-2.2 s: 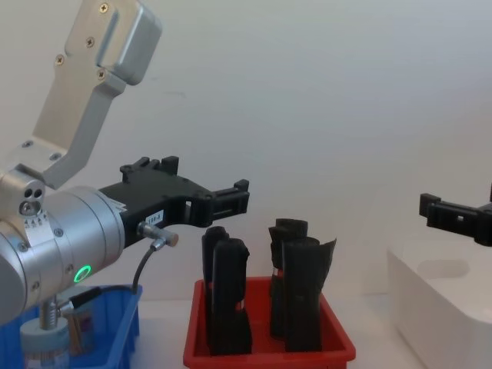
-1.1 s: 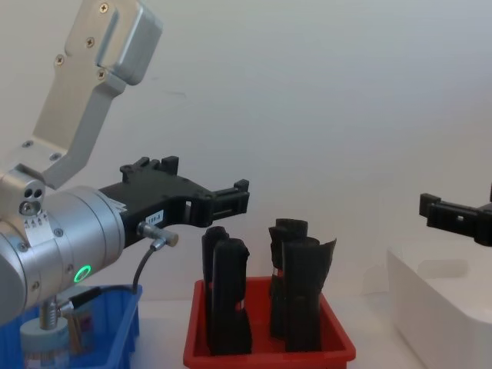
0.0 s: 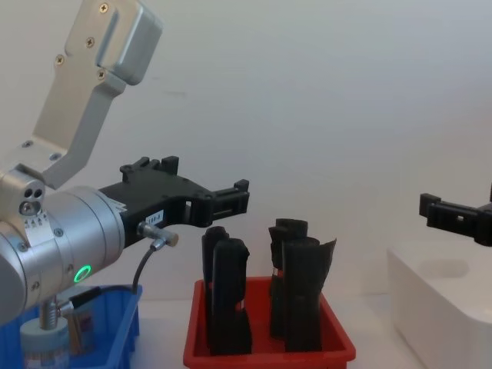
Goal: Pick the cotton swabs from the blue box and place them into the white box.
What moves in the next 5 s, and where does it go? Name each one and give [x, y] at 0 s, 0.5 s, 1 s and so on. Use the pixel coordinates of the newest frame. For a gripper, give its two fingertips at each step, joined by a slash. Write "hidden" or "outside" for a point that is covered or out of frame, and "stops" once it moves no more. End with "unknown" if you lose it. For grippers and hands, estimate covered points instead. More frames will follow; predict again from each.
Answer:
cotton swab jar with light blue lid: [45, 351] [45, 351] [45, 351] [45, 351] [45, 351] [45, 351] [45, 351] [45, 351] [45, 351] [48, 349] [54, 343]
left gripper: [244, 193]/[172, 167] [236, 195]/[165, 171] [197, 208]/[127, 190] [151, 229]/[82, 217] [114, 257]/[44, 249] [96, 284]/[27, 278] [90, 303]/[23, 298] [83, 316]/[18, 310] [77, 322]/[18, 318] [74, 324]/[26, 321] [76, 318]/[38, 315]

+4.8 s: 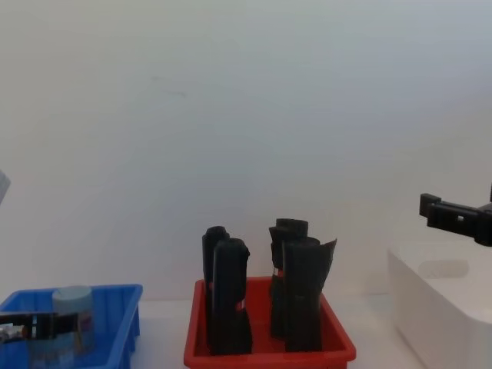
cotton swab jar with light blue lid: [51, 347] [58, 336] [72, 279] [102, 220] [141, 189] [173, 181] [206, 174] [211, 173] [214, 172] stops
left gripper: [74, 323]/[36, 320] [78, 310]/[42, 307] [93, 245]/[54, 242] [125, 188]/[85, 184] [161, 154]/[122, 153] [194, 145]/[155, 145] [226, 135]/[188, 137] [231, 134]/[192, 136] [234, 134]/[195, 135] stops
right gripper: [425, 205]/[490, 192] [425, 205]/[490, 192] [425, 205]/[490, 192] [425, 205]/[490, 192] [425, 205]/[490, 192] [425, 205]/[490, 192] [425, 205]/[490, 192] [392, 207]/[457, 189] [355, 206]/[418, 186] [314, 203]/[370, 183] [272, 199]/[322, 179]

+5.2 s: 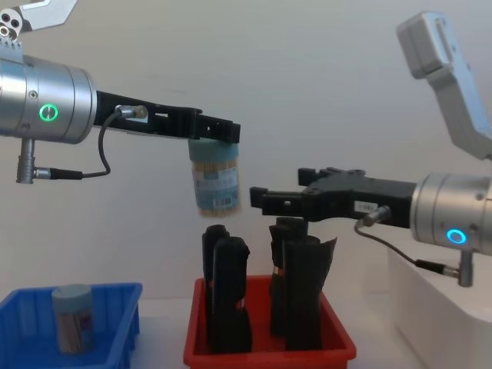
cotton swab jar with light blue lid: [215, 172] [215, 172] [216, 172] [217, 171] [220, 169] [231, 168] [267, 169] [332, 168] [409, 162] hidden hidden
left gripper: [235, 134]/[197, 135] [235, 134]/[197, 135] [235, 134]/[197, 135] [237, 134]/[194, 134] [241, 134]/[188, 132] [243, 134]/[184, 130] stops
right gripper: [255, 198]/[303, 178] [219, 201]/[265, 179] [198, 199]/[238, 179] [196, 194]/[228, 178] [198, 192]/[229, 176] [209, 190]/[239, 175] [245, 190]/[276, 176] [307, 188]/[341, 176] [381, 181]/[420, 173] outside outside

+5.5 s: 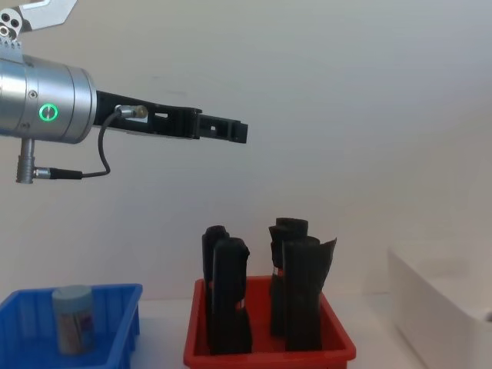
left gripper: [243, 134]/[184, 130] [243, 134]/[184, 130] [243, 134]/[184, 130] [243, 138]/[184, 133] [241, 158]/[180, 149] [242, 181]/[176, 160] [243, 191]/[173, 166] stops
right gripper: outside outside outside outside [471, 231]/[490, 220] [434, 211]/[490, 198] [425, 205]/[490, 192] [425, 205]/[490, 192] [425, 205]/[490, 192] [425, 206]/[490, 192] [422, 208]/[488, 192]

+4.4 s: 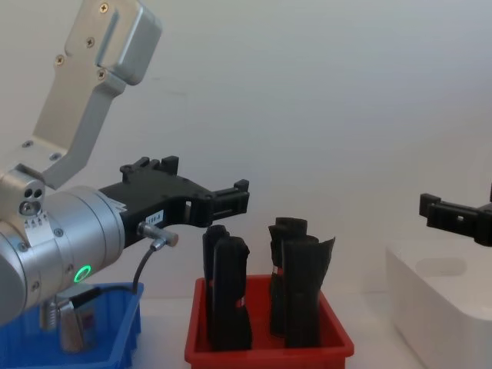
black garbage bag roll: [303, 294] [303, 294] [303, 294] [303, 294] [303, 294] [303, 294] [302, 291] [301, 288] [308, 251] [328, 210] [373, 195]
right gripper: [425, 205]/[490, 192] [423, 207]/[489, 192] [408, 214]/[469, 195] [370, 228]/[422, 209] [329, 244]/[376, 225] [288, 259]/[329, 241] [276, 262]/[310, 249] [277, 258]/[307, 246] [289, 217]/[318, 207] [309, 175]/[340, 166] [353, 158]/[385, 150]

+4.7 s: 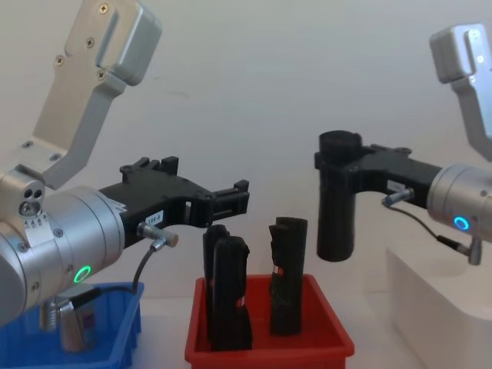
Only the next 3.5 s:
black garbage bag roll: [338, 196] [397, 194] [454, 209] [472, 253] [486, 293] [484, 317] stops
right gripper: [319, 161]/[350, 151] [375, 157]/[408, 149] [431, 171]/[467, 164] [447, 189]/[481, 181] [459, 204]/[490, 195] stops

